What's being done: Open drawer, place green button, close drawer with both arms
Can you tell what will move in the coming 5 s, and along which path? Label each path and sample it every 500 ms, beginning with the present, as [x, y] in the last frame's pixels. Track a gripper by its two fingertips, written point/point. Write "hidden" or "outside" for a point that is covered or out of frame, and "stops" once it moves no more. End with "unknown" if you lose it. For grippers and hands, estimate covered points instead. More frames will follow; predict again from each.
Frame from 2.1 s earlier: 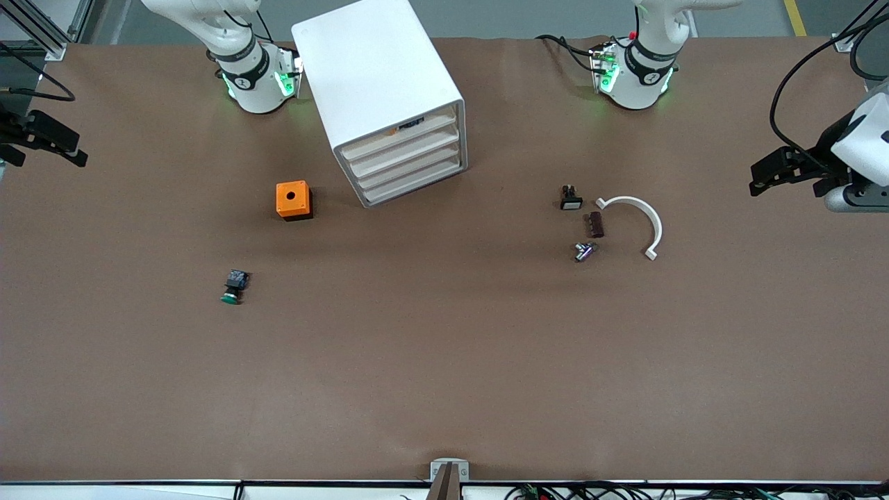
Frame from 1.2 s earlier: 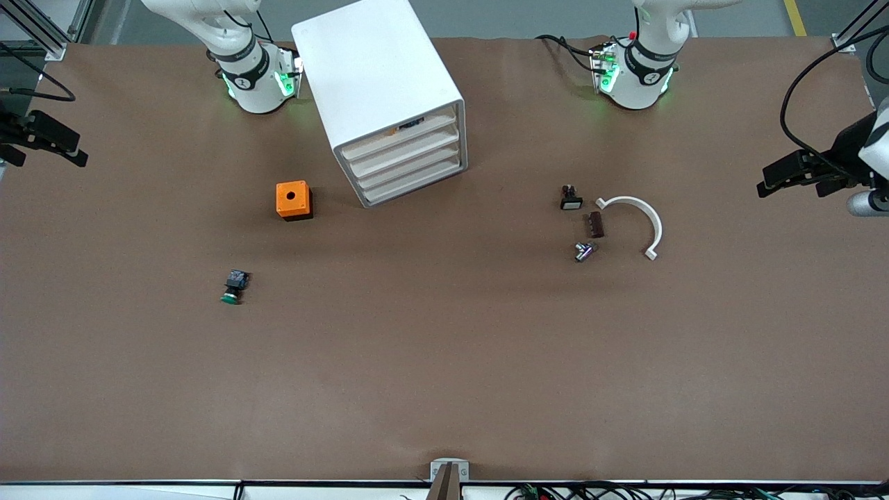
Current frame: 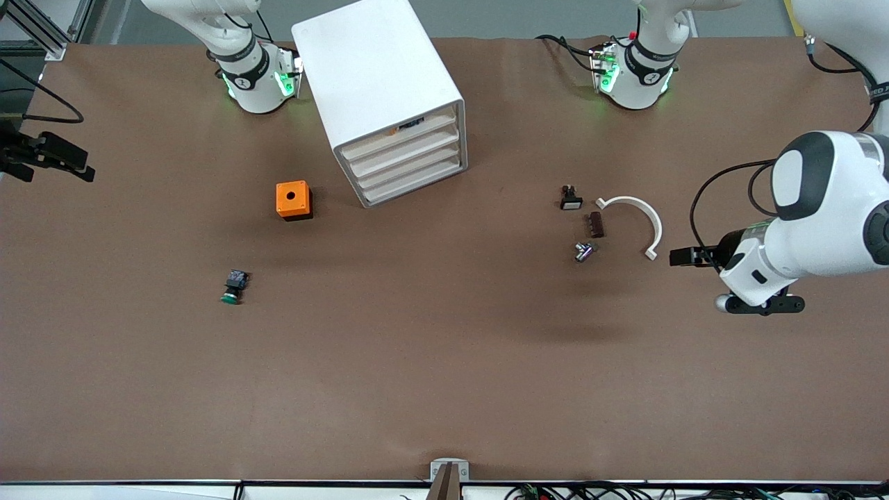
robot's left gripper: [673, 261]/[717, 260] [628, 268]/[669, 257] [565, 251]/[602, 230] [515, 232]/[541, 200] [486, 227]/[497, 190] [467, 218]/[471, 184] [453, 200]/[455, 170] [450, 190]/[449, 163] [444, 173]/[444, 157] [442, 154]/[442, 140] [442, 148]/[442, 142]
robot's right gripper: [34, 176]/[90, 176] [49, 201]/[103, 201] [58, 225]/[107, 228] [105, 239]/[146, 246] [156, 257]/[194, 262] [175, 270]/[211, 275] [203, 276]/[237, 282] [209, 277]/[243, 283] [213, 275]/[245, 281] [215, 274]/[247, 281] [227, 274]/[242, 277]

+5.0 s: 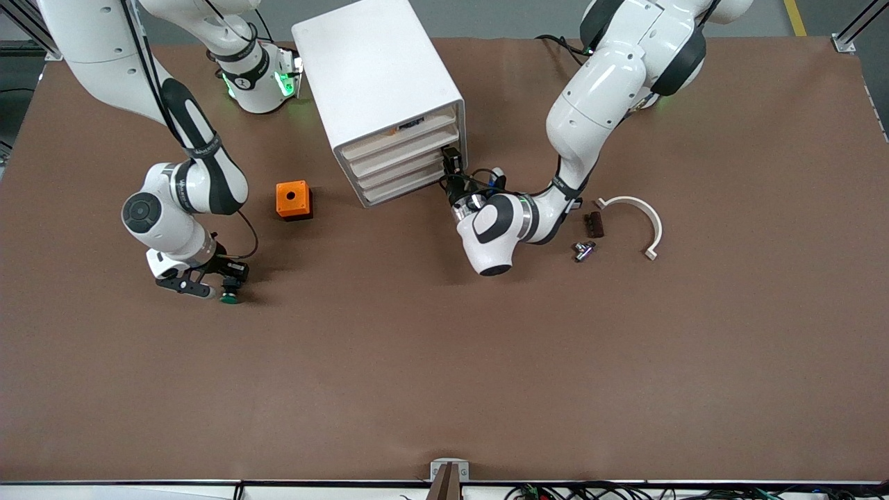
green push button: [232, 287] [227, 287] [232, 282] [276, 257] [333, 224] [384, 197] [406, 193] [427, 189] [433, 191] [434, 191] [437, 185]
white drawer: [403, 158] [403, 158] [407, 166] [411, 174] [414, 180] stops
robot's left gripper: [442, 148]/[442, 142] [442, 150]/[442, 146] [448, 171]/[448, 166] [458, 195]/[458, 190] [461, 207]/[461, 192] [459, 224]/[470, 194] [469, 249]/[489, 217] [480, 276]/[504, 248] [493, 312]/[518, 287] [498, 318]/[528, 297] [474, 302]/[509, 286]
robot's right gripper: [226, 274]/[243, 278] [225, 270]/[239, 275] [229, 264]/[244, 271] [284, 241]/[298, 251] [356, 205]/[367, 218] [394, 175]/[403, 189] [421, 173]/[429, 187] [434, 174]/[442, 188] [440, 178]/[447, 191] [442, 177]/[448, 191] [445, 172]/[451, 185]

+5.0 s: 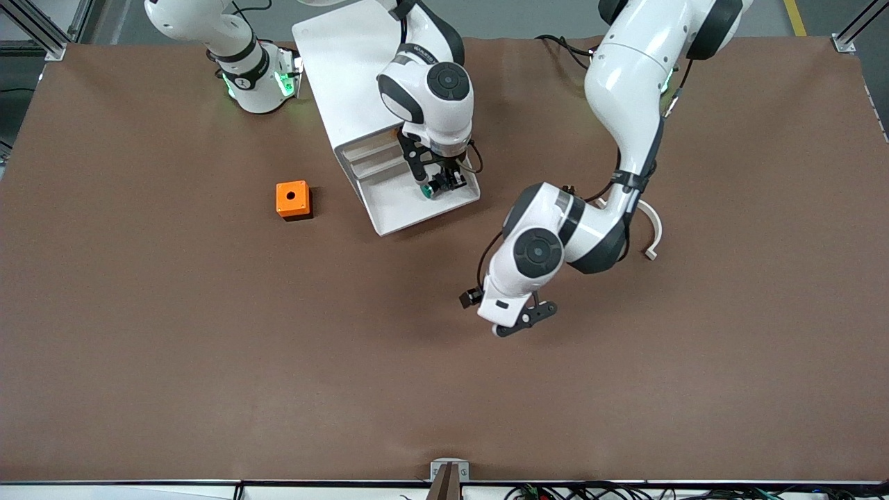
white drawer: [417, 185] [417, 185] [417, 185] [417, 185] [417, 185] [417, 185] [417, 185] [415, 183] [414, 181] [408, 170] [403, 158]
robot's left gripper: [472, 300]/[507, 284] [453, 286]/[489, 272] [444, 279]/[481, 266] [443, 278]/[479, 264] [440, 269]/[476, 255] [435, 261]/[471, 248] [416, 237]/[451, 226] [416, 233]/[450, 222] [410, 225]/[445, 215] [393, 200]/[427, 190] [386, 188]/[419, 178]
robot's right gripper: [445, 171]/[451, 185] [440, 160]/[456, 190] [423, 167]/[448, 196] [372, 198]/[407, 222] [273, 220]/[319, 235] [135, 223]/[188, 227] [74, 210]/[128, 211] [65, 209]/[120, 207] [62, 207]/[118, 205] [53, 206]/[109, 205] [33, 205]/[92, 205]

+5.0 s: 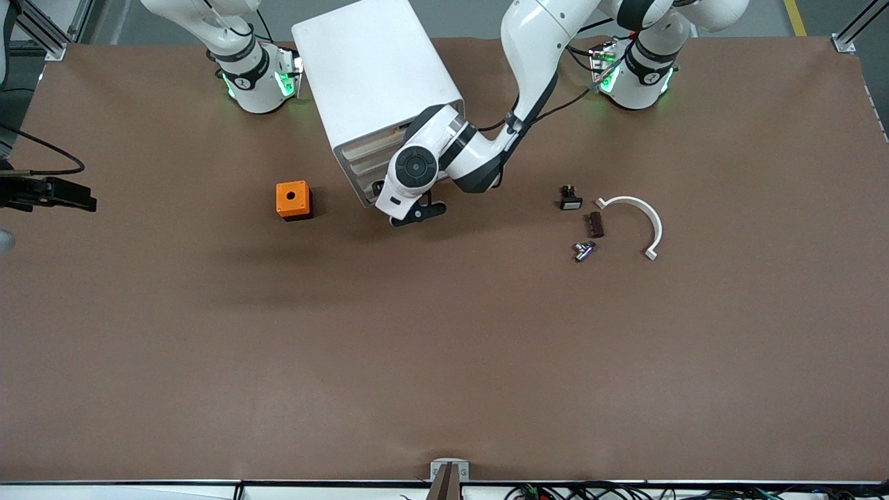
robot's left gripper: [386, 188]/[419, 178] [386, 188]/[420, 179] [404, 226]/[438, 211] [448, 269]/[481, 249] [492, 287]/[524, 264] [530, 299]/[565, 278] [618, 286]/[661, 275] [704, 230]/[751, 229] [726, 200]/[776, 202] [761, 183]/[817, 184] [769, 219]/[827, 217]
robot's right gripper: [34, 205]/[92, 205] [23, 192]/[83, 192] [2, 176]/[64, 177] [7, 161]/[69, 161] [12, 152]/[73, 151] [16, 145]/[77, 144] [24, 135]/[84, 133] [16, 123]/[76, 123] [13, 117]/[70, 118] stops

